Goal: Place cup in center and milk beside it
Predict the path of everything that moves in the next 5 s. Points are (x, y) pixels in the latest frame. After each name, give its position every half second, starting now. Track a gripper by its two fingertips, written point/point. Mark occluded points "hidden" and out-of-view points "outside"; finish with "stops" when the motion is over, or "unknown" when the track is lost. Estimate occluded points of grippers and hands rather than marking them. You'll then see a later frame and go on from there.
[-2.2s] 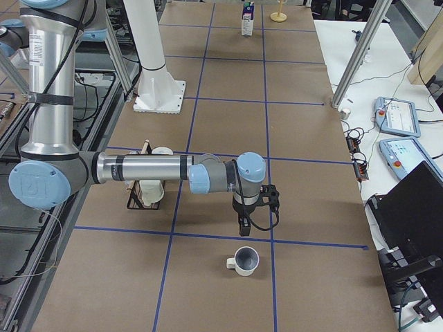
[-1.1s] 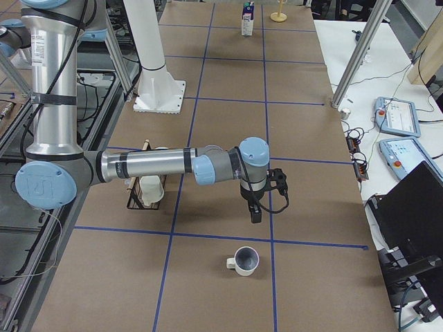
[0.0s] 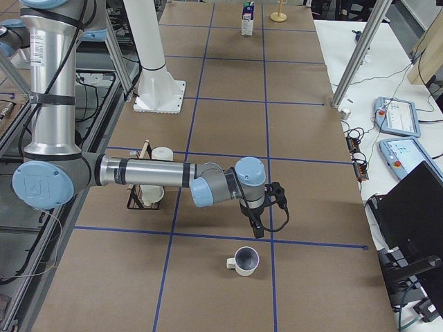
white mug with dark interior: (245, 261) (245, 261) (246, 262) (247, 262) (250, 245) (259, 197) (268, 148) (265, 120) (252, 108) (238, 96) (235, 93)
robot's right gripper: (250, 214)/(257, 236) (246, 230)/(252, 251) (241, 249)/(244, 262) (240, 255)/(242, 260) (249, 242)/(250, 243) (276, 192)/(277, 193) (279, 133)/(280, 134) (257, 104)/(257, 105) (245, 89)/(245, 89) (237, 87)/(237, 87) (236, 88)/(236, 88)

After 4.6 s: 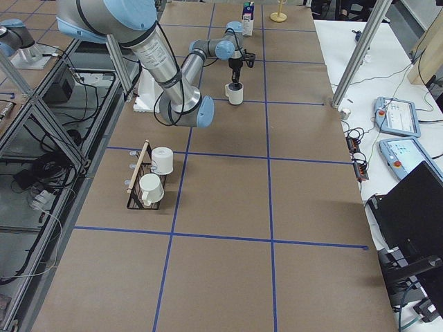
robot's left gripper: outside outside outside outside outside outside outside/(249, 0) (250, 2)/(249, 7) (249, 7)/(248, 12) (249, 9)/(248, 14) (249, 12)/(248, 15)
robot's right gripper: (236, 87)/(236, 88) (237, 86)/(236, 88) (251, 72)/(250, 82) (285, 94)/(289, 106) (280, 162)/(287, 180) (241, 207)/(242, 229) (237, 210)/(239, 232) stops

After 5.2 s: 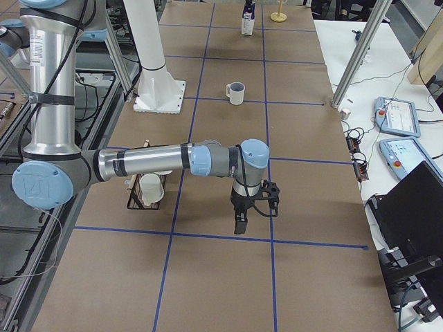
blue and white milk carton: (248, 19) (251, 27) (254, 35) (251, 48) (243, 65) (241, 70) (239, 75) stops
robot's left gripper: (250, 12)/(249, 15) (251, 7)/(251, 11) (257, 16)/(258, 19) (253, 41)/(254, 44) (246, 56)/(247, 60) (243, 63)/(244, 67) (241, 65)/(241, 70) (242, 58)/(242, 66) (249, 48)/(250, 56) (259, 26)/(258, 34) (263, 3)/(260, 11)

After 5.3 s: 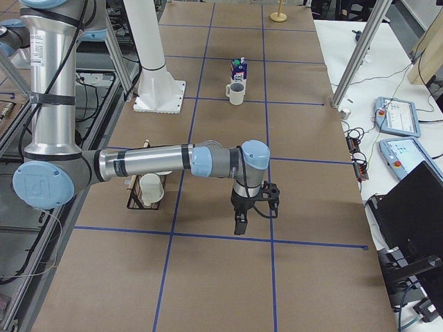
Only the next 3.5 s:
robot's left gripper: outside/(253, 3) outside stops

